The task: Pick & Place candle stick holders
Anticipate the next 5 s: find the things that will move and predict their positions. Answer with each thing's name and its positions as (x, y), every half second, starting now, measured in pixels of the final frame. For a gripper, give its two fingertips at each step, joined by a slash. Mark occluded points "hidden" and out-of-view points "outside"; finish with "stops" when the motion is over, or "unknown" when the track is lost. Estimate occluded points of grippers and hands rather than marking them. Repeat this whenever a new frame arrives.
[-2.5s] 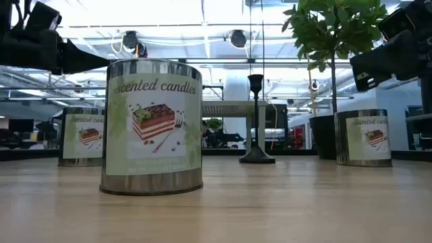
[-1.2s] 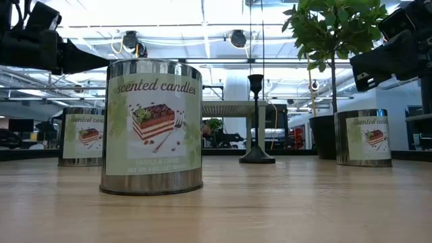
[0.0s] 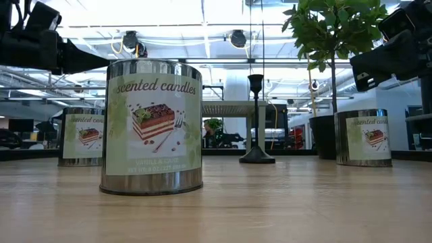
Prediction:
robot's left gripper: (110, 62)/(110, 62) (110, 62)/(110, 62) (110, 62)/(110, 62) (110, 62)/(110, 62) (110, 62)/(110, 62) (110, 62)/(110, 61) (110, 52)/(110, 51) (110, 45)/(108, 41) (116, 36)/(111, 25) (129, 35)/(126, 24) (141, 28)/(137, 18)
robot's right gripper: (355, 68)/(355, 68) (355, 68)/(355, 68) (355, 68)/(355, 68) (355, 68)/(355, 68) (355, 68)/(355, 68) (346, 33)/(346, 33) (331, 29)/(331, 29) (326, 40)/(322, 46) (295, 52)/(293, 60) (266, 87)/(268, 92) (252, 97)/(255, 102)

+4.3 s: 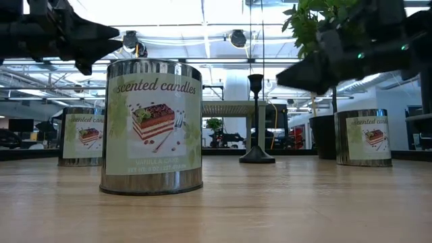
black candlestick holder: (257, 119) (257, 119) (255, 113) (240, 61) (225, 40) (233, 58) (235, 69) (234, 75) (233, 79) stops
robot's left gripper: (124, 42)/(120, 31) (139, 25)/(134, 13) (142, 32)/(138, 21) (142, 33)/(138, 23) (142, 34)/(138, 24) (142, 38)/(138, 29) (143, 41)/(140, 32) (143, 45)/(139, 36) (142, 50)/(139, 42) (135, 41)/(127, 30) (131, 33)/(122, 19)
robot's right gripper: (276, 78)/(277, 84) (254, 95)/(257, 100) (253, 101)/(255, 102) (251, 36)/(251, 36) (225, 29)/(225, 29) (233, 49)/(233, 49) (235, 68)/(235, 68) (235, 77)/(236, 78) (232, 76)/(238, 78) (225, 81)/(234, 80) (231, 69)/(240, 68)

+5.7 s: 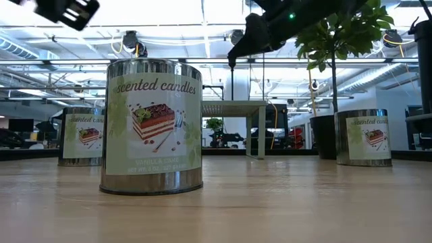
black candlestick holder: hidden hidden hidden hidden hidden hidden hidden hidden hidden (299, 145) (343, 146)
robot's left gripper: (53, 21)/(15, 2) outside outside outside outside outside outside outside (117, 5)/(117, 5) (138, 34)/(137, 31) (139, 38)/(137, 32)
robot's right gripper: (231, 55)/(237, 55) (231, 55)/(237, 54) (230, 54)/(237, 54) (229, 52)/(236, 52) (227, 46)/(234, 47) (221, 38)/(226, 42) (220, 38)/(225, 41) (220, 38)/(225, 41) (220, 36)/(225, 40) (241, 75)/(243, 78) (278, 106)/(284, 109)

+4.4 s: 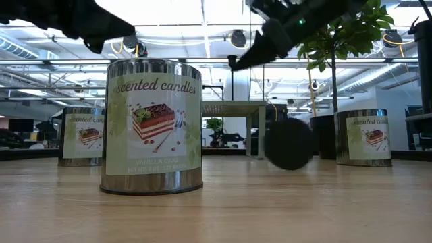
black candlestick holder: (288, 144) (332, 146) (360, 147) (362, 147) (371, 147) (381, 147) (356, 144) (270, 76) (234, 44) stops
scented candle tin: (363, 138) (363, 138) (367, 138) (380, 138) (402, 138) (425, 138) (418, 138) (411, 138) stops
robot's left gripper: (135, 30)/(135, 28) (139, 37)/(137, 31) (138, 40)/(136, 34) (138, 41)/(136, 35) (138, 41)/(136, 35) (136, 47)/(134, 42) (136, 48)/(134, 42) (137, 44)/(135, 39) (168, 38)/(169, 33) (219, 51)/(222, 42) (233, 57)/(237, 52)
robot's right gripper: (236, 69)/(237, 69) (266, 97)/(272, 101) (318, 123)/(322, 124) (349, 139)/(349, 135) (351, 140)/(356, 139) (370, 161)/(374, 160) (344, 158)/(345, 158) (232, 59)/(232, 59) (216, 27)/(216, 27) (216, 33)/(216, 33) (216, 33)/(216, 33)

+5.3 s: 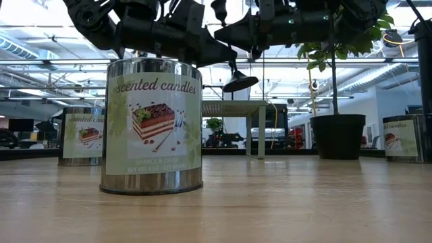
black candlestick holder: (232, 45) (231, 53) (210, 36) (195, 53) (181, 71) (172, 82) stops
robot's left gripper: (235, 55)/(235, 54) (233, 62)/(233, 61) (210, 42)/(210, 42) (182, 47)/(182, 47) (170, 82)/(170, 82) (174, 91)/(175, 91) (170, 95)/(174, 95) (164, 84)/(170, 83) (169, 66)/(174, 62) (175, 60)/(179, 55) (174, 62)/(178, 57)
robot's right gripper: (216, 34)/(216, 35) (217, 45)/(218, 49) (219, 51)/(219, 57) (227, 69)/(226, 75) (228, 65)/(227, 72) (228, 65)/(227, 72) (229, 66)/(226, 72) (277, 59)/(259, 72) outside outside outside

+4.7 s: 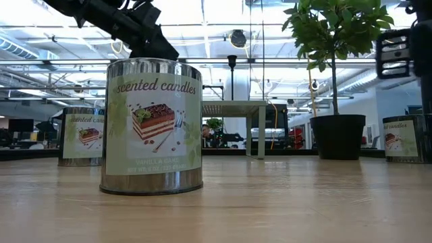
black candlestick holder: hidden hidden hidden (286, 50) (237, 45) (202, 52) (197, 68) (202, 73) (201, 77) (200, 80) (202, 81)
robot's left gripper: (175, 60)/(178, 55) (174, 62)/(177, 58) (174, 62)/(177, 58) (175, 61)/(178, 56) (176, 57)/(179, 52) (165, 23)/(167, 17) (165, 24)/(167, 17) (165, 24)/(167, 18) (165, 23)/(167, 18) (165, 25)/(166, 19) (164, 27)/(166, 21)
robot's right gripper: outside outside outside (280, 35)/(279, 36) (203, 38)/(203, 39) (195, 62)/(196, 62) (196, 76)/(197, 76) (199, 78)/(200, 78) (198, 82)/(198, 82) (197, 86)/(200, 87) (196, 86)/(201, 87)

